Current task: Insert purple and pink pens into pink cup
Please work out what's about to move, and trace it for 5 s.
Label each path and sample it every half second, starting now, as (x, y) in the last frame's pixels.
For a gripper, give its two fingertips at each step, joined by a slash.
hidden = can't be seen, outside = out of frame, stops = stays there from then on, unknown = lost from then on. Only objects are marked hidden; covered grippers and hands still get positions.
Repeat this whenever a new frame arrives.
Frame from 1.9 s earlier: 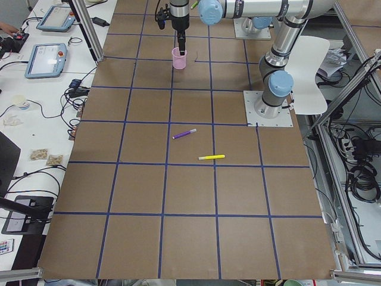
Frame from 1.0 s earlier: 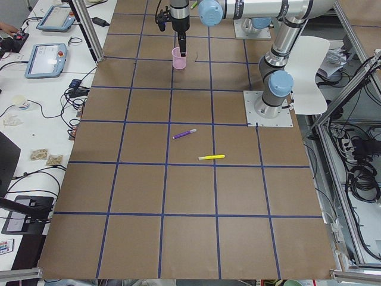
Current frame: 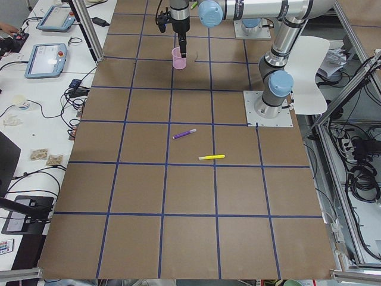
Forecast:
purple pen: (185, 133) (185, 133) (185, 133) (185, 133) (185, 133) (185, 133) (185, 133) (183, 133) (181, 132) (179, 130) (173, 125)
robot's left gripper: (183, 59)/(182, 47) (179, 77)/(175, 65) (176, 103)/(170, 90) (176, 126)/(170, 113) (175, 136)/(170, 123) (175, 141)/(170, 128) (175, 142)/(171, 130) (176, 141)/(173, 133) (175, 139)/(174, 135) (171, 137)/(170, 134) (158, 127)/(158, 124)
robot's right gripper: outside outside (183, 3)/(172, 1) (184, 4)/(173, 3) (184, 6)/(174, 5) (184, 7)/(175, 7) (183, 8)/(175, 7) (183, 8)/(176, 8) (183, 9)/(176, 8) (182, 9)/(178, 8) (180, 6)/(178, 6)

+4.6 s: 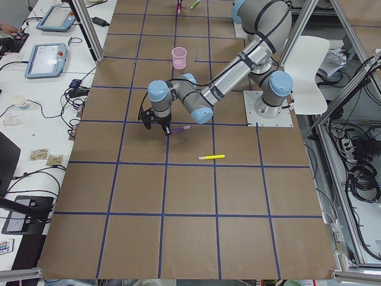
purple pen: (178, 130) (172, 124) (166, 118) (166, 118) (166, 118) (166, 118) (166, 118) (167, 118) (164, 112) (161, 103) (161, 86)
pink pen: (179, 7) (176, 3) (173, 1) (174, 9) (174, 17) (176, 26) (177, 37) (179, 49) hidden hidden hidden
robot's left gripper: (168, 135)/(167, 133) (156, 124)/(156, 122) (154, 121)/(153, 119) (154, 122)/(153, 119) (154, 122)/(153, 119) (154, 122)/(154, 119) (155, 122)/(154, 119) (155, 122)/(154, 119) (155, 121)/(154, 119) (151, 111)/(150, 109) (144, 80)/(144, 78)
robot's right gripper: (181, 8)/(179, 8) (180, 5)/(178, 4) outside outside (175, 11)/(172, 11) (179, 24)/(176, 23) (180, 34)/(177, 34) (181, 42)/(179, 42) (183, 45)/(178, 45) (183, 31)/(169, 30) (176, 9)/(163, 3)

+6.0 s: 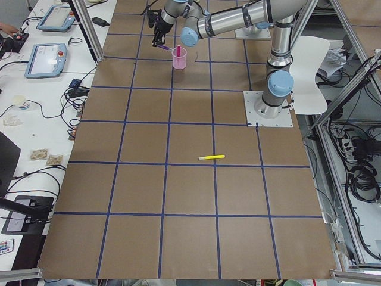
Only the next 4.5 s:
purple pen: (165, 48) (170, 47) (174, 48) (176, 51) (177, 54) (178, 58) stops
robot's left gripper: (156, 46)/(156, 44) (162, 46)/(161, 44) (166, 47)/(165, 45) (168, 50)/(168, 48) (169, 51)/(168, 48) (170, 52)/(168, 42) (165, 51)/(163, 41) (163, 55)/(164, 45) (172, 59)/(173, 48) (178, 56)/(180, 44)

